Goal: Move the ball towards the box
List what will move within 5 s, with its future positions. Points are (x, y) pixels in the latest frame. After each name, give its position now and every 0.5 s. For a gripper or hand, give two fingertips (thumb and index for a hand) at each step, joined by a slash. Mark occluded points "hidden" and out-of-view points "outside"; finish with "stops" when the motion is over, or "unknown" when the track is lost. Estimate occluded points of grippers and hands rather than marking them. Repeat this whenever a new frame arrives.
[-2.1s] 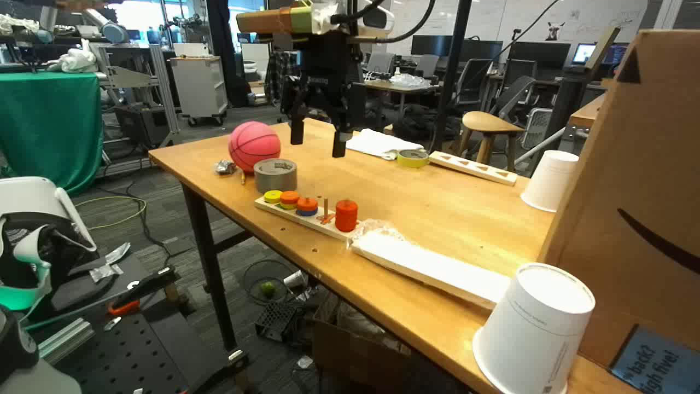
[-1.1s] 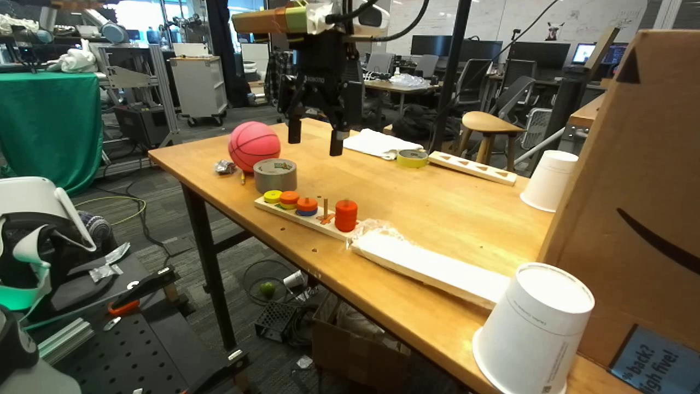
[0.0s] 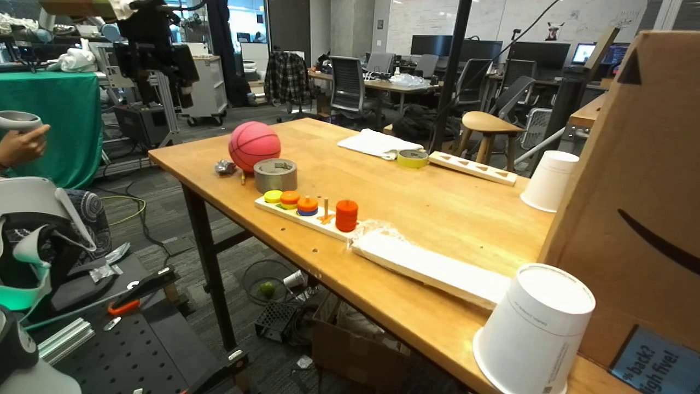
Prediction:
pink basketball: (255, 148) (255, 148) (255, 148) (265, 148) (296, 150) (330, 159) (365, 171) (373, 181) (366, 185) (362, 184) (358, 183)
grey duct tape roll: (276, 176) (276, 176) (276, 176) (279, 177) (288, 181) stops
operator's hand: (15, 127)/(49, 127) (37, 148)/(70, 146) (37, 164)/(70, 164) (33, 171)/(66, 172) outside outside outside outside outside outside outside
gripper: (188, 106)/(153, 102) (179, 113)/(142, 109) (196, 130)/(161, 123) (218, 142)/(182, 136) (273, 121)/(236, 123) (283, 95)/(248, 101) (249, 125)/(217, 125) (237, 126)/(206, 125) (257, 144)/(227, 142) (266, 151)/(235, 148) (273, 141)/(240, 141)

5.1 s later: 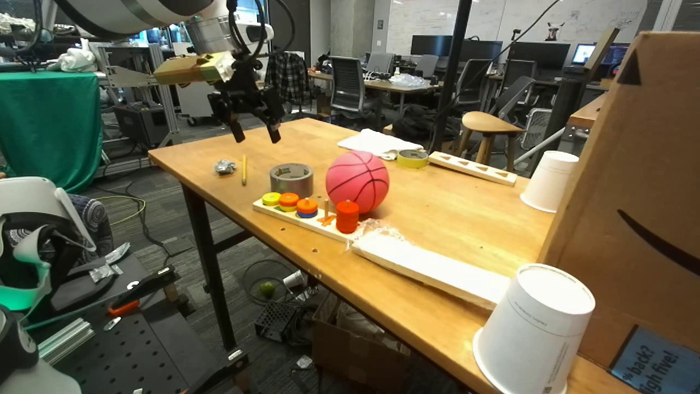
pink basketball: (358, 183) (342, 181) (379, 187) (383, 184) (347, 177) (360, 180) (361, 180) (346, 176) (381, 186) (413, 194) (418, 192)
gripper: (276, 141)/(242, 141) (303, 160)/(269, 158) (364, 120)/(324, 132) (325, 117)/(292, 134) (262, 150)/(233, 151) (258, 155)/(225, 151) (285, 149)/(249, 148) (301, 156)/(264, 151) (372, 154)/(331, 155) (392, 74)/(346, 99) (334, 91)/(298, 115)

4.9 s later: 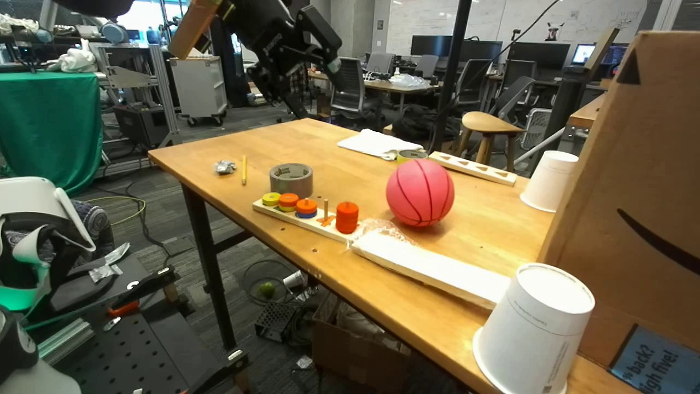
pink basketball: (420, 193) (407, 184) (359, 169) (333, 155) (346, 149) (384, 155) (412, 160) (415, 161) (411, 162) (440, 171) (443, 176)
operator's hand: outside outside outside (5, 156)/(32, 151) (36, 156)/(67, 154) (57, 169)/(87, 171) (60, 176)/(90, 178) outside outside outside outside
gripper: (342, 89)/(305, 115) (281, 99)/(246, 105) (255, 128)/(220, 125) (256, 140)/(220, 137) (240, 122)/(204, 119) (258, 120)/(224, 118) (300, 122)/(267, 123) (335, 136)/(301, 138) (373, 153)/(339, 155) (428, 133)/(387, 142) (489, 78)/(436, 106)

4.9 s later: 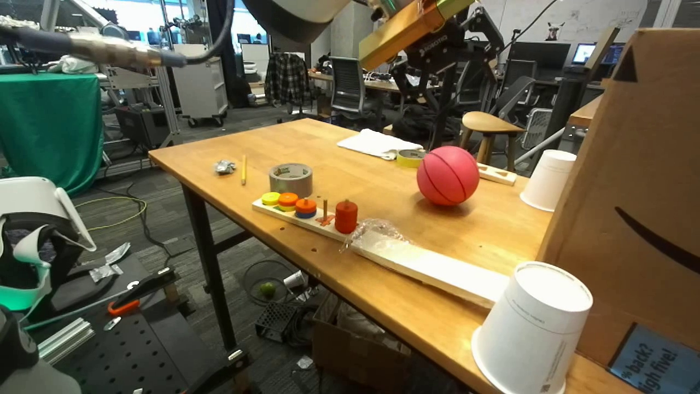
pink basketball: (447, 176) (417, 171) (374, 161) (373, 161) (397, 165) (419, 169) (393, 162) (386, 164) (413, 171) (439, 178) (439, 183)
operator's hand: outside outside outside (60, 178)/(87, 185) (66, 189)/(91, 197) (72, 200)/(95, 209) outside outside outside outside (15, 155)/(50, 164)
gripper: (490, 85)/(437, 110) (408, 83)/(366, 111) (348, 80)/(320, 115) (314, 91)/(299, 125) (323, 106)/(303, 133) (365, 97)/(343, 122) (388, 121)/(359, 141) (395, 143)/(364, 158) (439, 134)/(409, 156) (499, 113)/(476, 148) (457, 82)/(434, 119)

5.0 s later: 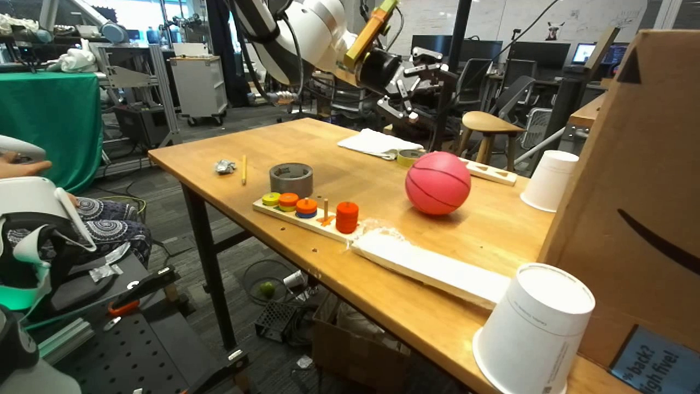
pink basketball: (439, 183) (401, 186) (363, 183) (364, 182) (404, 191) (433, 192) (443, 188) (438, 181) (418, 171) (400, 167) (398, 167)
operator's hand: (15, 155)/(50, 164) outside outside outside outside outside (2, 160)/(15, 159) outside outside outside (51, 181)/(75, 179)
gripper: (457, 82)/(434, 119) (379, 91)/(348, 116) (355, 142)/(317, 152) (356, 167)/(315, 172) (419, 158)/(383, 175) (457, 126)/(434, 155) (408, 125)/(377, 151) (353, 115)/(325, 134) (333, 127)/(305, 139) (326, 113)/(299, 123) (323, 110)/(295, 119)

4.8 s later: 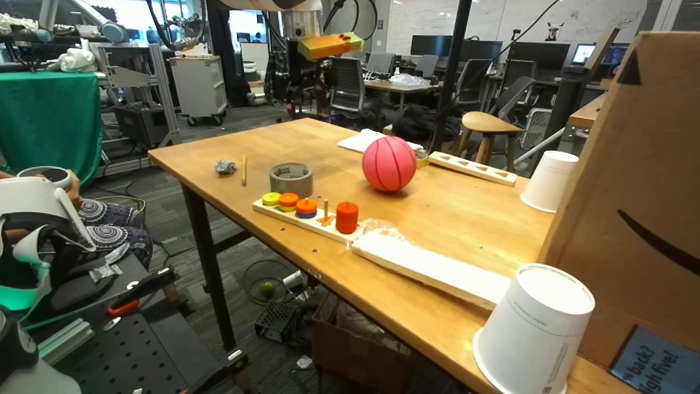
pink basketball: (389, 164) (411, 172) (431, 178) (444, 185) (457, 205) (464, 218) (433, 209) (404, 201) (393, 199) (395, 200) (417, 203)
operator's hand: (46, 176)/(72, 172) (59, 188)/(79, 191) (69, 198)/(86, 205) (72, 199)/(90, 208) stops
gripper: (322, 108)/(294, 117) (333, 118)/(306, 126) (375, 151)/(345, 158) (444, 157)/(407, 172) (533, 112)/(479, 148) (463, 99)/(416, 134) (390, 139)/(345, 160) (371, 168)/(318, 178) (354, 178)/(298, 175) (344, 175)/(290, 167) (349, 198)/(297, 186)

